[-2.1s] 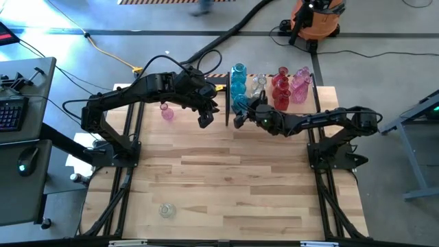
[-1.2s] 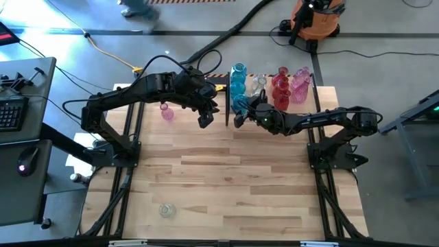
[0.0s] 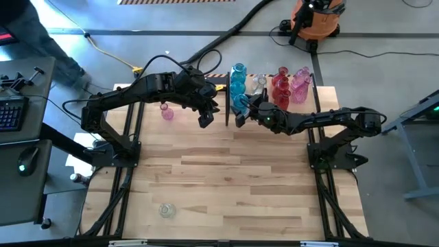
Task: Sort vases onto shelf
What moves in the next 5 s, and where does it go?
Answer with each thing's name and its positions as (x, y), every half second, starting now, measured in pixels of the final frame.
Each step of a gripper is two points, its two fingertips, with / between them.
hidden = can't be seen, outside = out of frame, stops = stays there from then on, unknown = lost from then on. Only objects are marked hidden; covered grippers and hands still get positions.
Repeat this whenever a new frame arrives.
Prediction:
robot's right gripper: (230, 106)/(243, 96) (233, 101)/(246, 90) (236, 115)/(246, 102) (237, 121)/(247, 107) (235, 119)/(245, 107) (235, 117)/(246, 104) (237, 120)/(247, 108) (232, 126)/(241, 113) (231, 123)/(239, 111) (231, 120)/(240, 108) (232, 118)/(241, 106)

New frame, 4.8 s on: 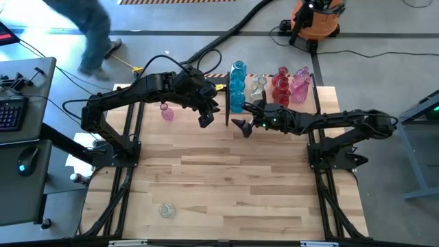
robot's left gripper: (218, 105)/(219, 109) (218, 105)/(219, 109) (218, 105)/(219, 109) (218, 105)/(219, 109) (218, 105)/(220, 109) (225, 104)/(227, 109) (194, 108)/(196, 113) (178, 111)/(181, 115) (168, 111)/(171, 114) (165, 106)/(168, 109) (165, 105)/(168, 108)
robot's right gripper: (231, 119)/(241, 107) (232, 118)/(241, 106) (234, 119)/(242, 107) (248, 111)/(255, 98) (251, 112)/(257, 98) (251, 117)/(255, 103) stops

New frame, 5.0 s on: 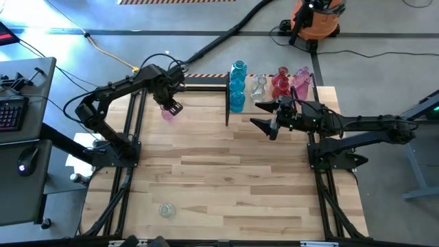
pink glass vase: (167, 113) (167, 113) (167, 113) (167, 113) (167, 113) (166, 113) (165, 113) (167, 114) (174, 117) (190, 122) (202, 130)
robot's left gripper: (165, 105)/(168, 108) (165, 105)/(168, 108) (166, 107)/(169, 110) (167, 104)/(170, 107) (166, 108)/(168, 111) (162, 109)/(165, 112) (162, 110)/(163, 111) (163, 113)/(163, 113) (171, 115)/(172, 115) (186, 118)/(186, 118) (197, 126)/(197, 126)

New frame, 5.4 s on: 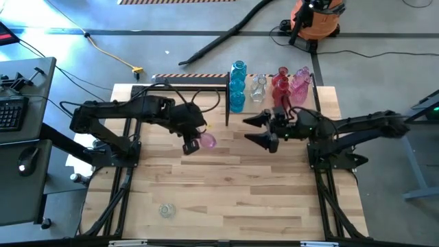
pink glass vase: (205, 140) (211, 154) (211, 156) (211, 157) (211, 158) (212, 158) (212, 158) (212, 161) (213, 162) (222, 151) (238, 134)
robot's left gripper: (200, 136)/(200, 136) (204, 149)/(204, 149) (203, 158)/(203, 158) (204, 156)/(204, 157) (205, 155)/(205, 156) (205, 153)/(205, 154) (208, 151)/(208, 152) (209, 151)/(210, 153) (209, 152)/(209, 156) (203, 143)/(204, 147) (192, 142)/(192, 146)
robot's right gripper: (246, 135)/(244, 121) (230, 154)/(231, 139) (213, 164)/(218, 145) (204, 166)/(209, 149) (203, 166)/(209, 150) (205, 167)/(208, 155) (205, 166)/(208, 157) (206, 166)/(209, 157) (206, 167)/(209, 158) (209, 163)/(211, 154) (226, 141)/(230, 132)

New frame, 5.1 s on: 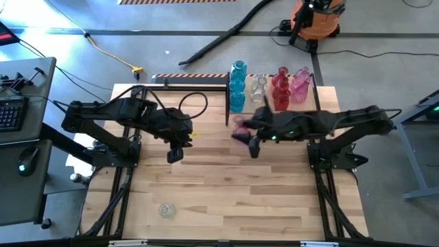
pink glass vase: (241, 130) (272, 110) (301, 92) (311, 96) (307, 102) (305, 106) (304, 108) (305, 108) (304, 105) (302, 103) (300, 102)
robot's left gripper: (192, 141)/(192, 145) (192, 138)/(193, 143) (193, 132)/(194, 136) (194, 120)/(195, 124) (192, 112)/(194, 115) (191, 107)/(193, 111) (190, 104)/(193, 107) stops
robot's right gripper: (232, 135)/(235, 126) (263, 111)/(268, 102) (293, 93)/(300, 86) (304, 95)/(311, 89) (297, 102)/(306, 98) (296, 103)/(305, 100) (295, 105)/(305, 102) (296, 104)/(306, 102) (298, 100)/(308, 99) stops

